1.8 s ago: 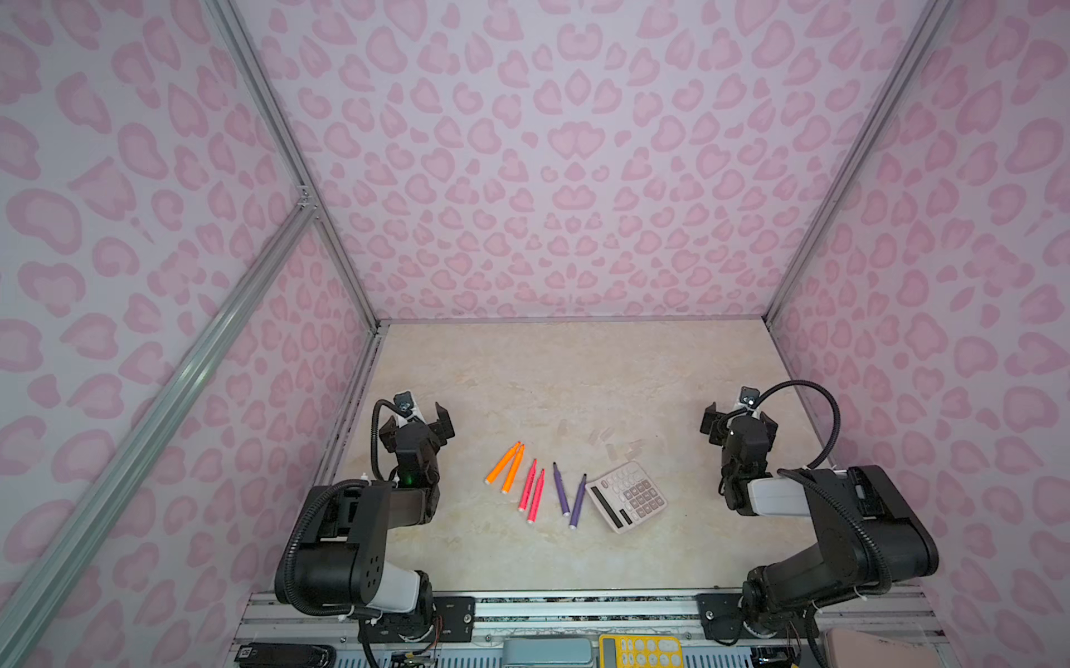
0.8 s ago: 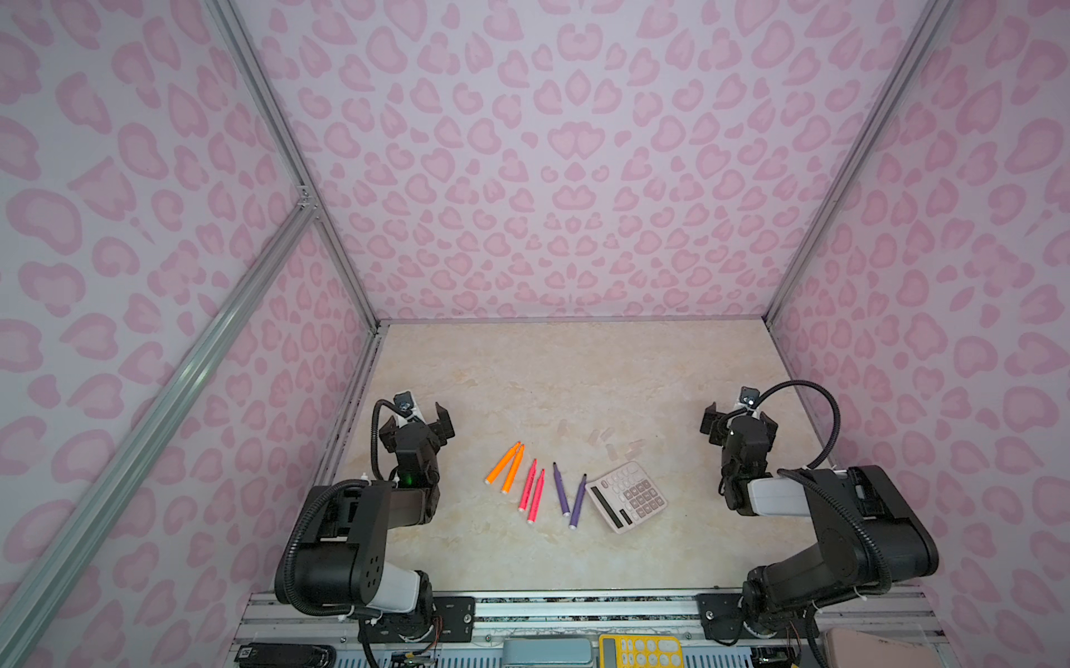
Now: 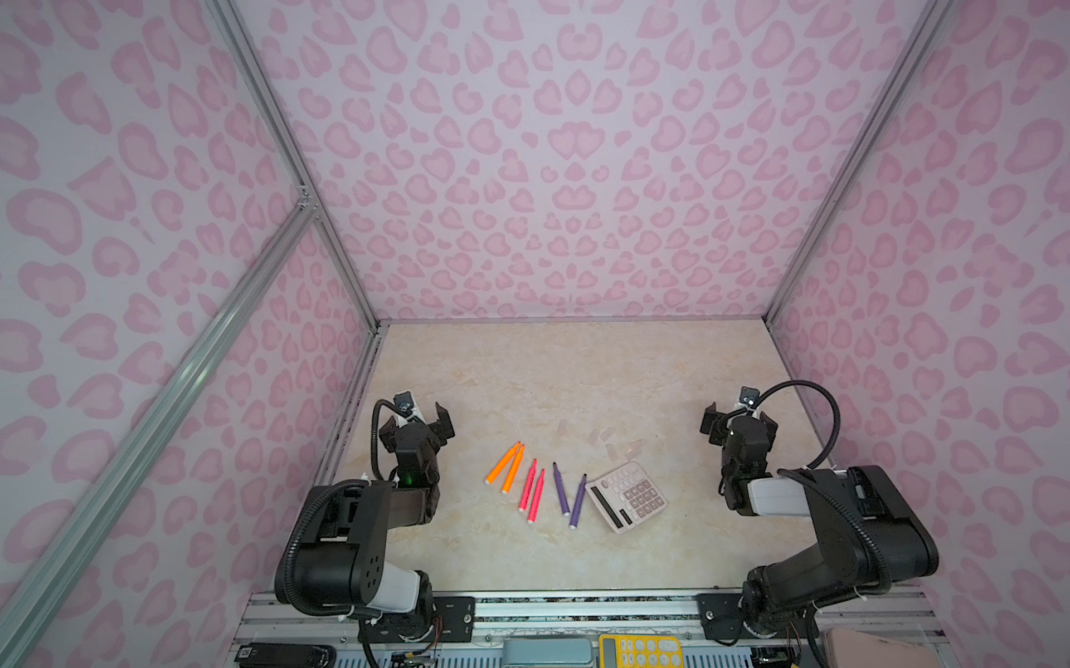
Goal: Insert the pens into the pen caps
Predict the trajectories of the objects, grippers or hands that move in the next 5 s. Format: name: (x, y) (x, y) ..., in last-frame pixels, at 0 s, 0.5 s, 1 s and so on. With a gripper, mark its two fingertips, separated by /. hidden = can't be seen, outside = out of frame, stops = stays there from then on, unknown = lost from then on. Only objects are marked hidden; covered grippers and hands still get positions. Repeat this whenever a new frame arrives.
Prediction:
orange pen: (503, 463) (503, 463) (503, 463) (503, 463) (503, 463) (503, 463) (503, 463) (504, 462) (504, 461) (471, 425) (499, 417)
robot's left gripper: (395, 417)/(437, 405) (384, 412)/(428, 397) (371, 430)/(410, 402) (429, 453)/(466, 433) (464, 473)/(497, 462) (480, 466)/(509, 460) (486, 464)/(507, 461) (492, 461)/(502, 459) (496, 459)/(497, 459) (468, 422)/(473, 420) (497, 417)/(502, 417)
robot's right gripper: (716, 405)/(760, 415) (735, 388)/(781, 405) (761, 402)/(795, 430) (724, 385)/(756, 407) (636, 378)/(660, 384) (636, 382)/(660, 387) (637, 385)/(660, 389) (637, 385)/(660, 389) (636, 386)/(659, 390) (591, 400)/(612, 401) (568, 409)/(594, 408)

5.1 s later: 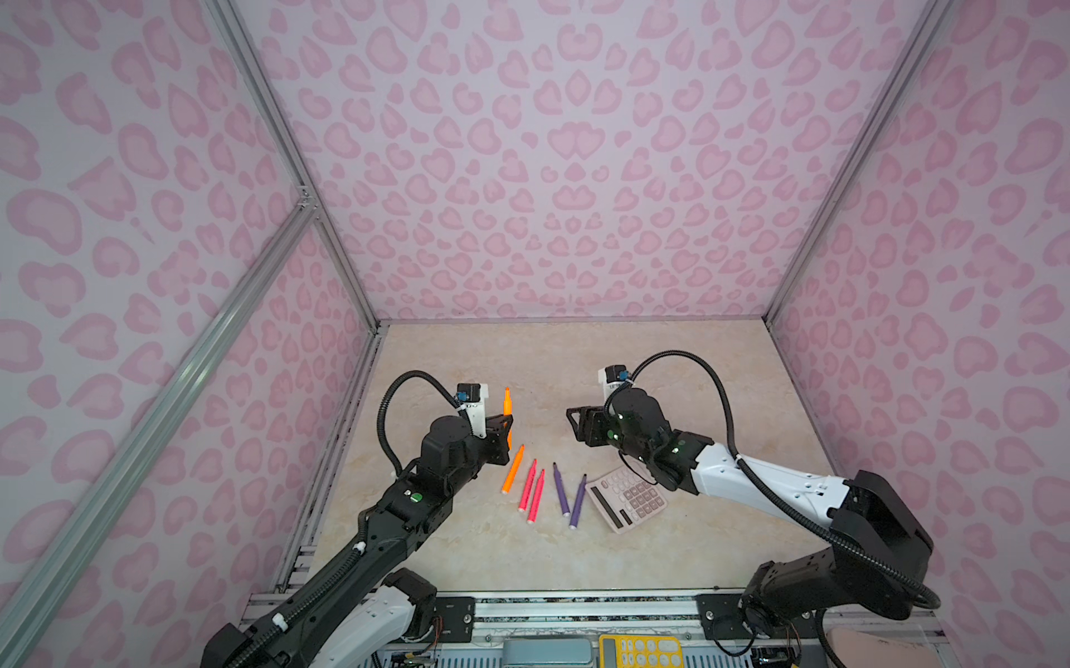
orange pen: (508, 417) (530, 428) (547, 434) (550, 436) (554, 438) (555, 436) (539, 417) (474, 398) (481, 426) stops
robot's left gripper: (507, 417)/(512, 418) (532, 427)/(536, 428) (547, 431)/(551, 433) (553, 432)/(557, 434) (552, 427)/(559, 430) (553, 427)/(564, 431) (548, 420)/(553, 421) (471, 392)/(478, 391) (481, 430)/(488, 429) stops
robot's right gripper: (566, 413)/(590, 411) (543, 415)/(564, 411) (538, 414)/(553, 413) (548, 411)/(549, 411) (547, 411)/(550, 411) (548, 411)/(551, 411) (544, 411)/(562, 412) (578, 406)/(598, 409) (556, 417)/(570, 417) stops

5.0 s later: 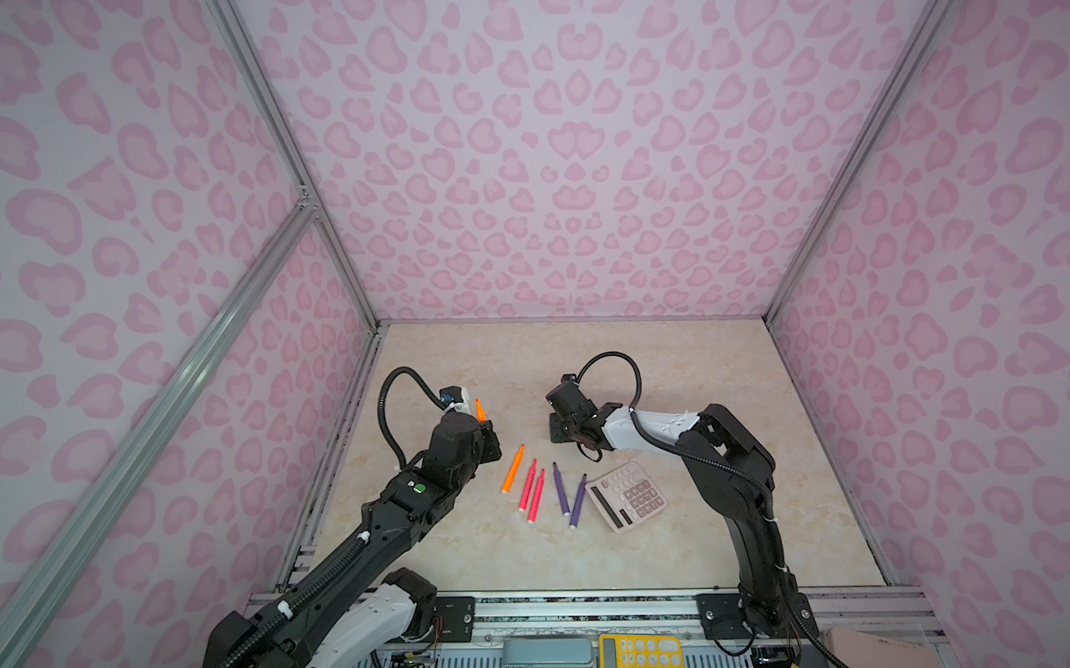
orange pen: (483, 423) (483, 423) (483, 423) (483, 423) (506, 429) (538, 437) (575, 449) (592, 453) (588, 450) stops
robot's left gripper: (484, 425)/(490, 423) (484, 425)/(490, 423) (484, 425)/(490, 423) (483, 426)/(490, 424) (509, 428)/(515, 428) (541, 431)/(547, 432) (581, 446)/(586, 449) (596, 455)/(601, 458) (590, 452)/(596, 455) stops
robot's right gripper: (557, 424)/(567, 424) (559, 426)/(568, 425) (559, 422)/(567, 421) (563, 422)/(566, 422) (579, 413)/(582, 414) (596, 390)/(599, 390) (605, 388)/(608, 389) (611, 389)/(614, 390) (599, 402)/(601, 402) stops

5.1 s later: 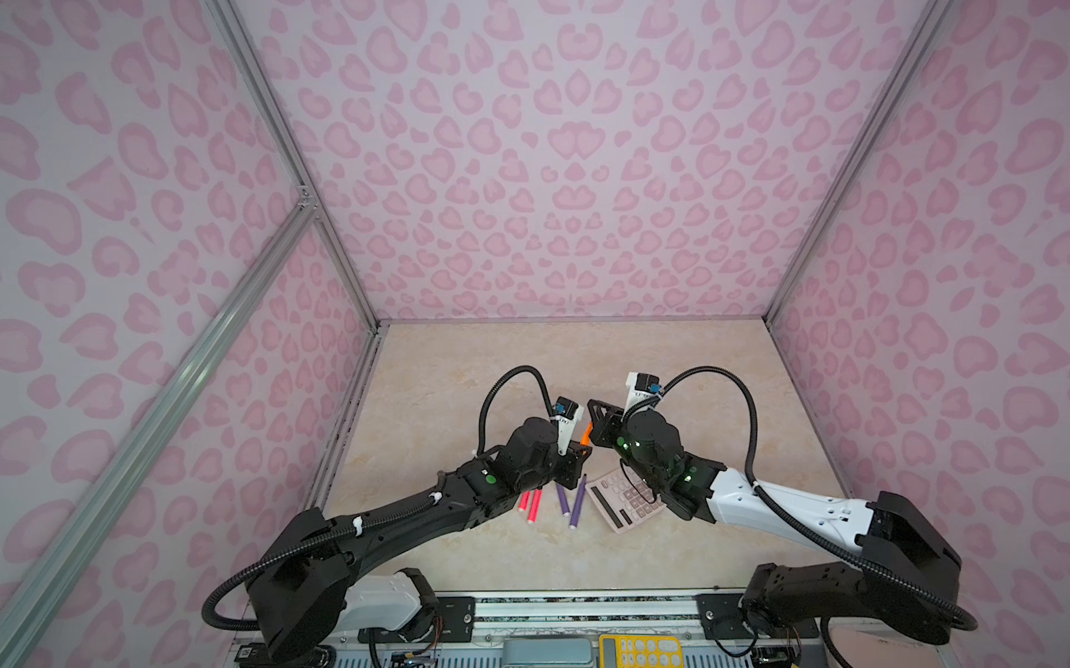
orange pen: (582, 444) (574, 442) (564, 444) (558, 444) (557, 453) (562, 453) (567, 451) (565, 449) (554, 456) (541, 463) (530, 470)
robot's left gripper: (585, 447)/(591, 450) (578, 444)/(583, 447) (567, 443)/(573, 445) (561, 444)/(566, 446) (561, 446)/(566, 448) (562, 441)/(567, 444) (573, 442)/(579, 444) (571, 442)/(577, 444) (558, 446)/(562, 448) (547, 449)/(551, 451) (534, 453)/(539, 455)
robot's right gripper: (591, 402)/(593, 403) (585, 408)/(587, 409) (569, 409)/(571, 410) (563, 412)/(566, 412) (564, 413)/(566, 413) (561, 411)/(574, 411) (566, 393)/(581, 395) (564, 398)/(567, 398) (548, 404)/(551, 405) (539, 409)/(542, 409) (525, 416)/(529, 416)

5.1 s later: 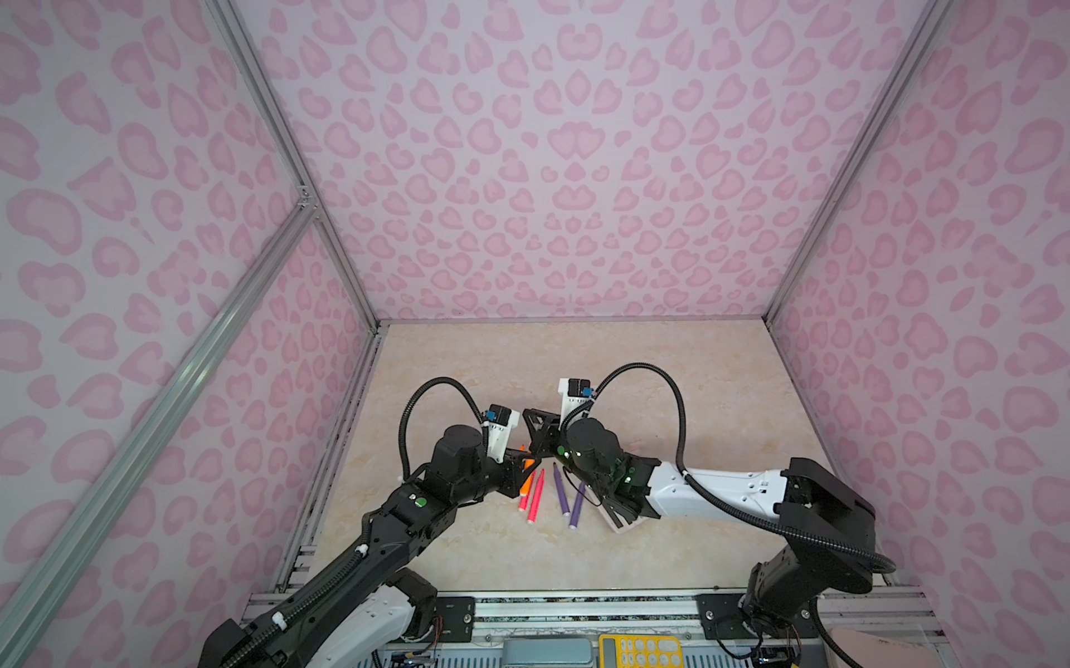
orange pen: (528, 471) hidden hidden (480, 453) (481, 454) hidden hidden hidden hidden hidden (481, 454)
robot's left gripper: (531, 453)/(536, 454) (505, 429)/(511, 429) (469, 438)/(475, 436) (473, 451)/(479, 449) (474, 452)/(490, 448) (487, 437)/(507, 434) (505, 457)/(523, 459) (510, 464)/(526, 467) stops
robot's right gripper: (524, 415)/(528, 415) (535, 419)/(557, 419) (557, 403)/(583, 405) (553, 404)/(580, 406) (560, 404)/(585, 407) (563, 402)/(589, 405) (578, 394)/(604, 399) stops

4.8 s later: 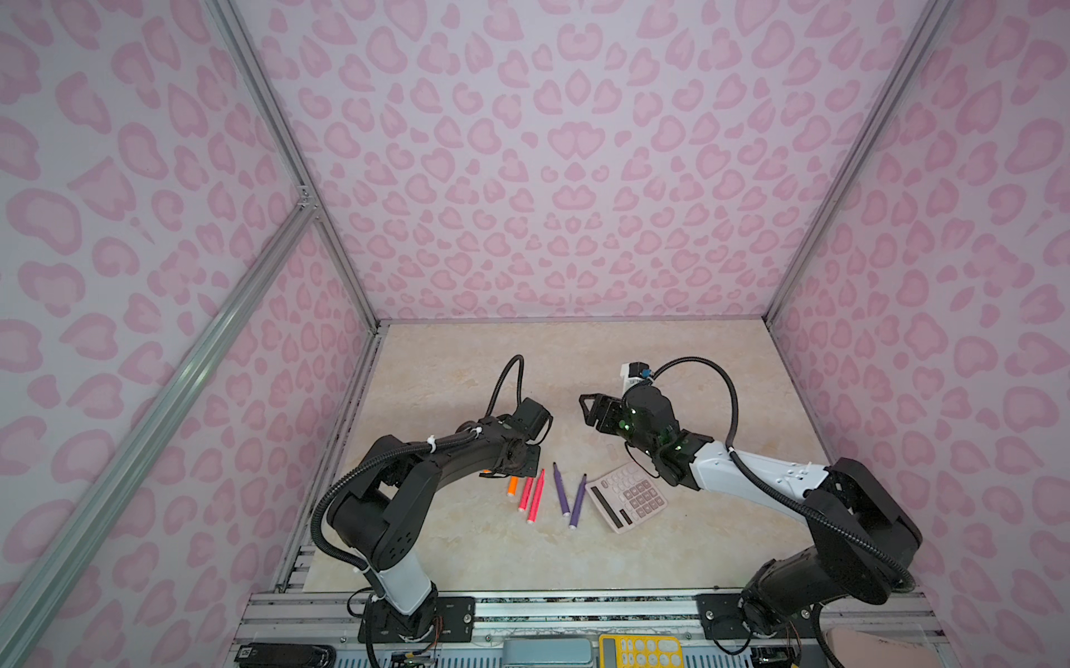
orange pen: (518, 471) (511, 448) (513, 441) (517, 444) (518, 446) (518, 449) (524, 457) (528, 457) (524, 453) (520, 453) (512, 453)
robot's left gripper: (517, 465)/(521, 465) (507, 448)/(512, 449) (511, 442)/(516, 442) (520, 441)/(525, 442) (518, 442)/(523, 443) (518, 443)/(523, 443) (523, 447)/(528, 448) (526, 446)/(531, 448) (523, 448)/(532, 450) (520, 446)/(526, 447) (486, 437)/(492, 437)
robot's right gripper: (582, 397)/(606, 403) (555, 410)/(580, 412) (527, 425)/(550, 424) (519, 430)/(539, 428) (515, 431)/(532, 429) (514, 430)/(529, 428) (515, 428)/(522, 428) (519, 429)/(521, 428) (516, 430)/(518, 430) (508, 429)/(523, 428) (562, 401)/(583, 405)

